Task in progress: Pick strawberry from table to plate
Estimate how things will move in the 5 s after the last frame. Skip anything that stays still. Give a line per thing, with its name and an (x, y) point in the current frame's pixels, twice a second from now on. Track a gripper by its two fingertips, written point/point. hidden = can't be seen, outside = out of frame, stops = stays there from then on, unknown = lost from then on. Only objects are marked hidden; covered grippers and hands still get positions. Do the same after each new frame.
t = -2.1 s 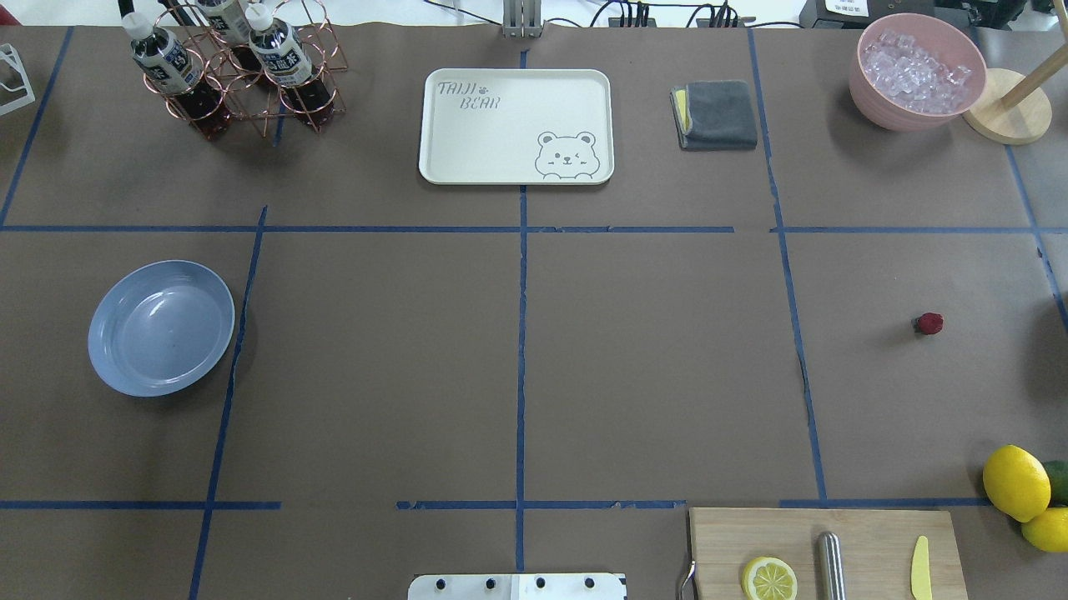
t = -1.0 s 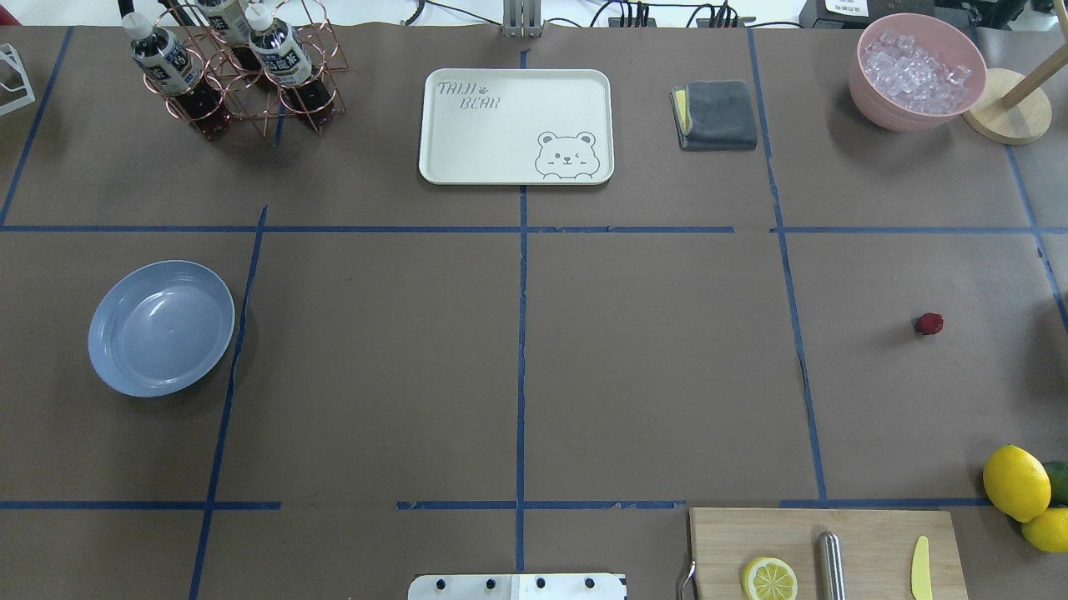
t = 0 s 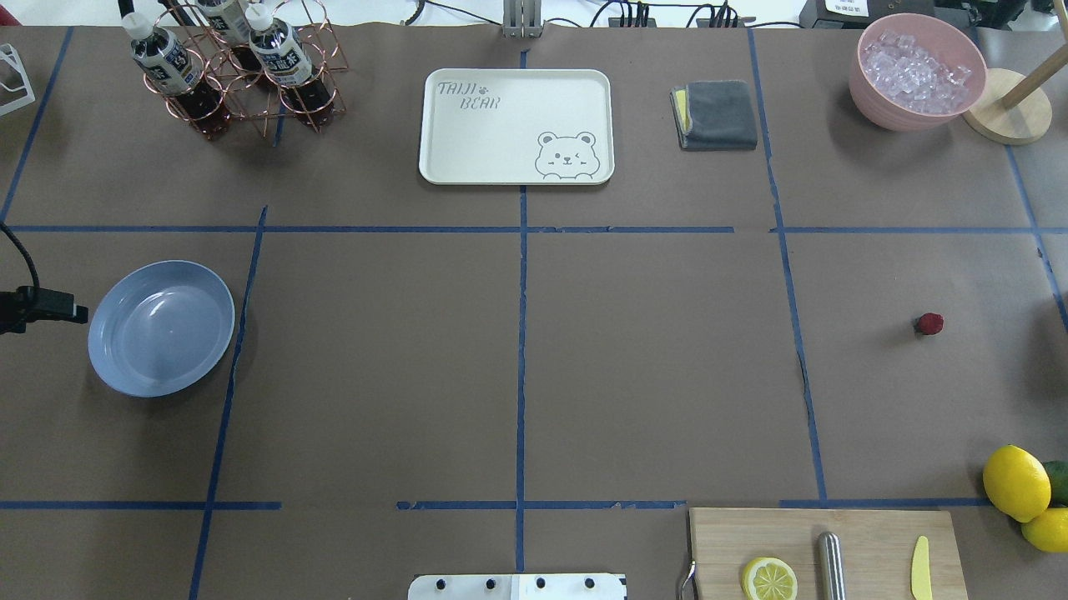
light blue plate: (162, 328) (162, 328) (164, 328) (173, 327) (271, 325) (381, 324) (490, 322) (518, 336) stops
robot's left gripper: (28, 327)/(85, 319) (66, 329)/(119, 322) (96, 328)/(114, 325) (105, 329)/(108, 329) (140, 274)/(142, 273) (298, 267)/(301, 265) (431, 338)/(434, 336) (452, 367)/(455, 365) (427, 353)/(454, 337) (359, 293)/(419, 258) (351, 285)/(412, 249)
robot's right gripper: outside outside outside outside outside outside (991, 223)/(1051, 228) (960, 243)/(1020, 246) (948, 271)/(1008, 272) (922, 315)/(980, 311) (911, 324)/(966, 319)

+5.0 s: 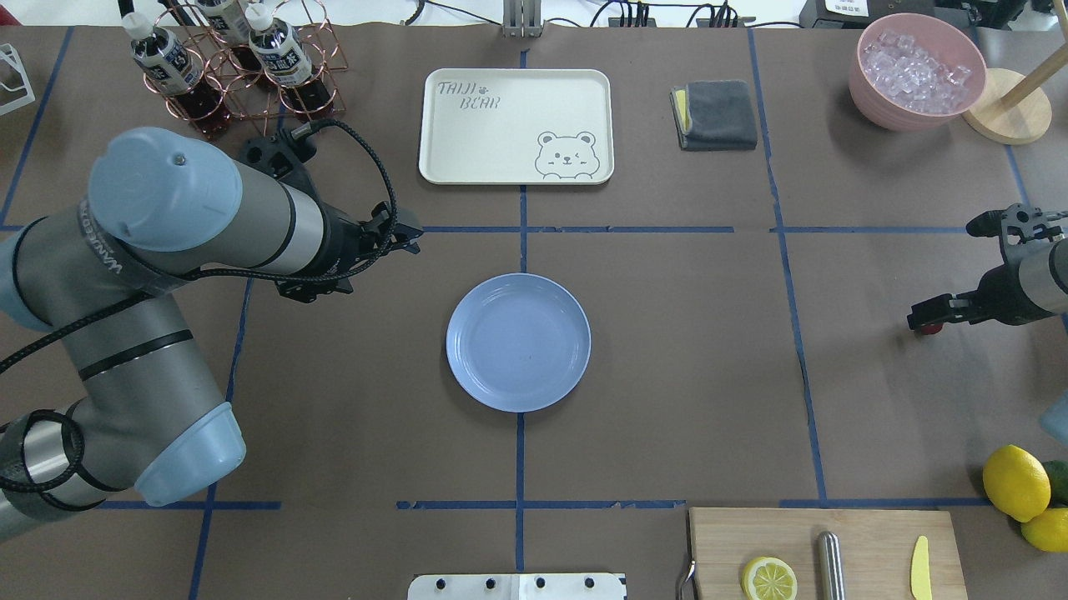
small red strawberry: (928, 323) (928, 323) (926, 323) (927, 322) (906, 308) (786, 285) (623, 305) (533, 331) (516, 341) stops
robot's left gripper: (351, 285)/(412, 249) (350, 285)/(410, 249) (349, 285)/(410, 250) (351, 286)/(411, 251) (349, 285)/(409, 249) (321, 269)/(384, 239) (228, 227)/(296, 208) (150, 200)/(221, 193) (138, 195)/(210, 190) stops
robot's right gripper: (911, 324)/(967, 319) (905, 326)/(950, 321) (906, 323)/(934, 320) (917, 325)/(937, 323) (899, 311)/(918, 309) (780, 275)/(800, 273) (592, 298)/(614, 298) (516, 335)/(538, 335) stops

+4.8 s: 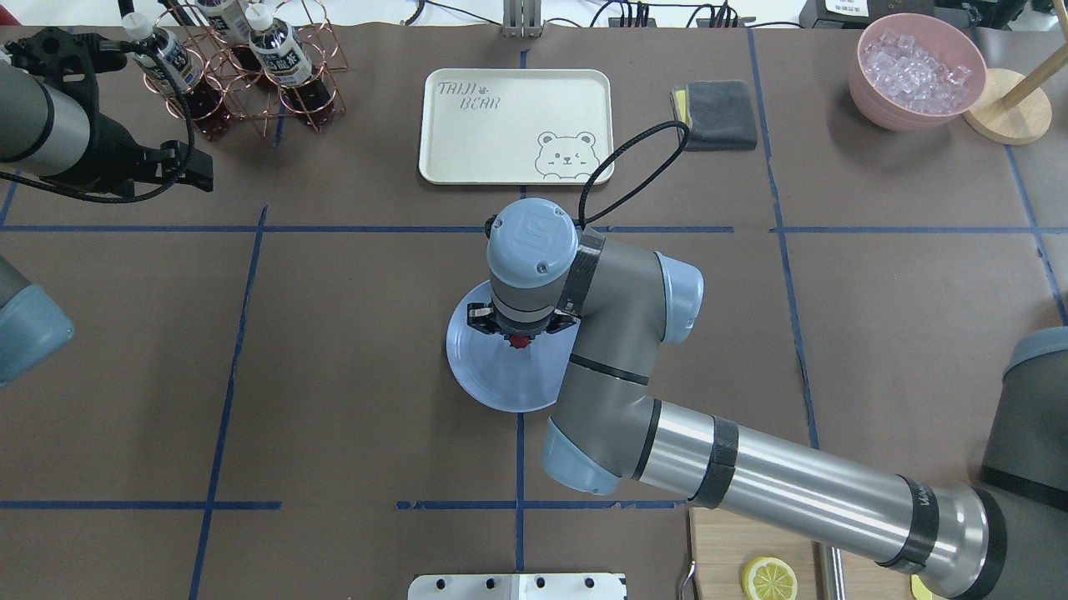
robot's left gripper: (136, 193)/(209, 188) (136, 192)/(209, 187) (137, 192)/(209, 187) (125, 189)/(197, 186) (18, 147)/(98, 157) outside outside outside outside stops
robot's right gripper: (509, 336)/(530, 336) (506, 337)/(529, 337) (485, 335)/(539, 334) (523, 315)/(589, 314) (686, 270)/(752, 260) (943, 227)/(1008, 202) outside outside outside outside outside

